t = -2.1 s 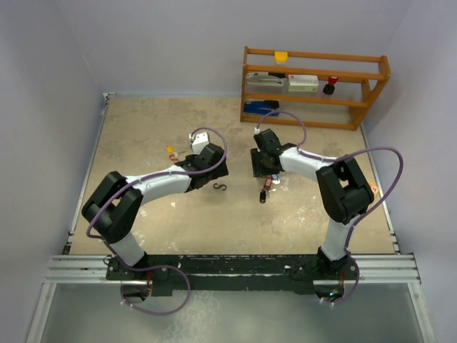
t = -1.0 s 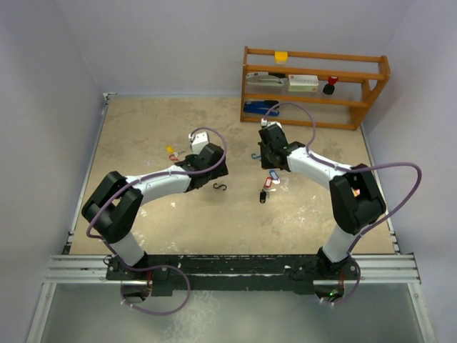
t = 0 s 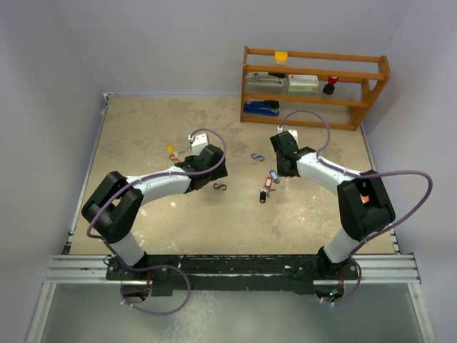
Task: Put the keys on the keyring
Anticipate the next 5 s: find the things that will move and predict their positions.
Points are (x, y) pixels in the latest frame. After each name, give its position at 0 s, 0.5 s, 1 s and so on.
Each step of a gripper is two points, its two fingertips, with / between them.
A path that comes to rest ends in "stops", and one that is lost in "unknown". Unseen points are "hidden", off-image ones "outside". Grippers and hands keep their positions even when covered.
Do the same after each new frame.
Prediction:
orange S-shaped clip: hidden (282, 178) (280, 179) (279, 179) (277, 177) hidden (278, 153) (270, 154) (245, 149) (219, 146) (211, 144)
key with blue tag: (274, 177) (274, 177) (274, 176) (273, 176) (273, 176) (278, 172) (277, 163) (270, 166) (247, 161) (223, 158) (213, 156)
robot's left gripper: (204, 174)/(222, 169) (204, 174)/(222, 169) (203, 174)/(222, 169) (203, 174)/(221, 169) (203, 174)/(221, 169) (203, 173)/(221, 169) (203, 175)/(221, 170) (200, 172)/(218, 167) (184, 164)/(202, 156) (180, 164)/(198, 156) (180, 167)/(198, 158)
robot's right gripper: (286, 172)/(287, 172) (285, 175)/(287, 174) (283, 175)/(284, 175) (282, 175)/(283, 175) (280, 172)/(282, 172) (283, 161)/(284, 161) (280, 152)/(281, 152) (270, 155)/(271, 155) (240, 148)/(242, 148) (219, 147)/(220, 147) (209, 141)/(211, 141)

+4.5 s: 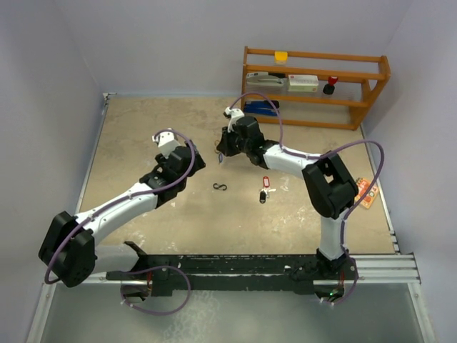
orange S-shaped clip: (217, 146) (211, 144) (204, 142) (205, 139) (207, 142) (209, 149) hidden hidden hidden hidden hidden
key with blue tag: (221, 158) (213, 155) (205, 153) (205, 150) (208, 151) (213, 156) stops
robot's left gripper: (180, 164)/(198, 156) (180, 167)/(198, 159) (179, 168)/(198, 160) (179, 168)/(197, 160) (172, 166)/(191, 157) (178, 163)/(196, 154) (186, 161)/(203, 153) (187, 159)/(204, 151) (186, 158)/(203, 150) (185, 159)/(202, 150) (185, 155)/(202, 146)
robot's right gripper: (218, 147)/(219, 147) (209, 142)/(210, 141) (204, 144)/(209, 144) (204, 141)/(210, 140) (207, 140)/(214, 140) (210, 146)/(218, 146) (208, 150)/(218, 149) stops

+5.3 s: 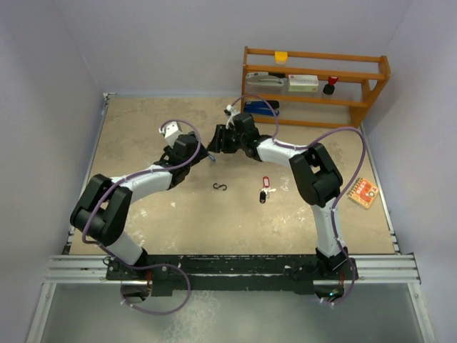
robot's left gripper: (188, 156)/(203, 148) (193, 150)/(203, 145) (198, 151)/(207, 149) (202, 152)/(210, 150) (204, 151)/(210, 150) (204, 148)/(210, 148) (204, 147)/(209, 146) (204, 147)/(209, 146) (207, 143)/(208, 143) (199, 145)/(211, 145) (201, 149)/(212, 150)

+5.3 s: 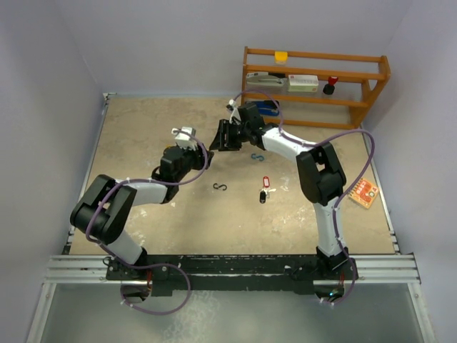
robot's left gripper: (202, 151)/(213, 153) (205, 151)/(213, 153) (207, 150)/(213, 151) (210, 150)/(211, 150) (206, 150)/(207, 150) (203, 147)/(205, 147) (190, 146)/(201, 145) (188, 142)/(204, 139) (189, 138)/(205, 135) (194, 133)/(210, 130) (201, 129)/(217, 125)
robot's right gripper: (210, 148)/(218, 150) (211, 149)/(219, 150) (211, 148)/(219, 149) (210, 148)/(218, 149) (211, 148)/(219, 150) (224, 147)/(233, 148) (240, 155)/(252, 155) (243, 158)/(264, 156) (249, 155)/(271, 154) (254, 150)/(276, 149) (257, 152)/(279, 152)

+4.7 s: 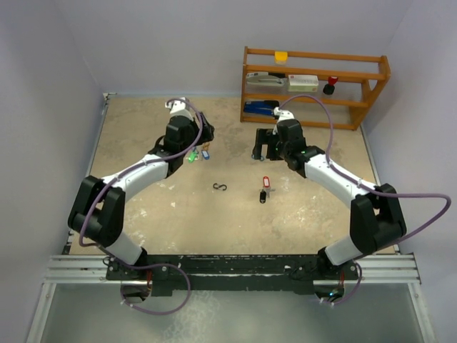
robot's left gripper: (197, 132)/(213, 128) (201, 126)/(217, 122) (197, 122)/(213, 118) (198, 123)/(214, 119) stops
robot's right gripper: (254, 151)/(276, 150) (259, 153)/(282, 153) (261, 162)/(283, 162) (256, 157)/(276, 153) (254, 157)/(273, 151) (254, 159)/(272, 153) (248, 161)/(265, 155) (242, 164)/(258, 158) (240, 168)/(256, 161) (241, 164)/(255, 158) (244, 160)/(256, 156)

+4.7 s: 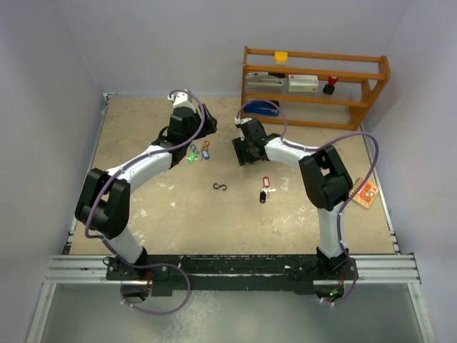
robot's left gripper: (200, 126)/(216, 121) (199, 125)/(215, 121) (199, 125)/(215, 121) (199, 125)/(215, 121) (200, 126)/(215, 121) (210, 137)/(225, 134) (231, 151)/(246, 151) (248, 178)/(261, 181) (253, 187)/(265, 191) (257, 186)/(268, 190) (259, 186)/(268, 191)
robot's right gripper: (242, 161)/(254, 157) (246, 159)/(257, 156) (248, 158)/(257, 156) (250, 157)/(255, 156) (253, 157)/(253, 157) (265, 160)/(265, 160) (277, 169)/(277, 169) (287, 160)/(287, 160) (287, 157)/(287, 157) stops

